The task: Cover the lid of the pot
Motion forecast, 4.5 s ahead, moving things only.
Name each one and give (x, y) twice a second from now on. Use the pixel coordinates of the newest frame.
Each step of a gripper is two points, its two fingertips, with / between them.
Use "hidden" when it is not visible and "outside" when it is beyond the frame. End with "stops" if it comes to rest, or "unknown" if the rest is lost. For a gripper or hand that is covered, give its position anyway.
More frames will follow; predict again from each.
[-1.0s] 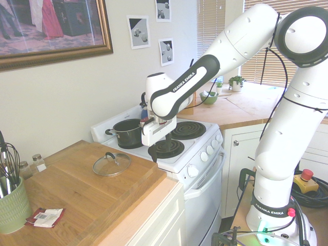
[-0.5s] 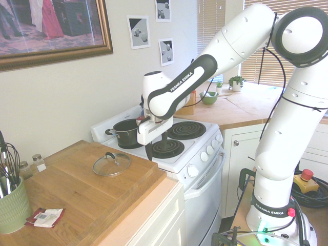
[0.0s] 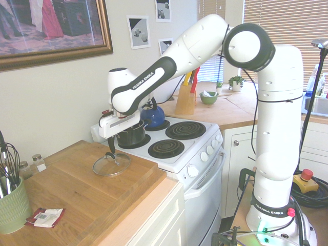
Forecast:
glass pot lid with black handle: (112, 164) (112, 164) (112, 164) (113, 163) (114, 160) (114, 148) (117, 121) (123, 119) (127, 121) (128, 123)
robot gripper: (113, 154)/(131, 143) (105, 160)/(121, 150) (105, 161)/(119, 152) (108, 159)/(117, 154) (109, 156)/(115, 154) (110, 144)/(114, 142) (113, 116)/(117, 115) (119, 114)/(123, 113) (123, 116)/(127, 115) (125, 120)/(128, 119)

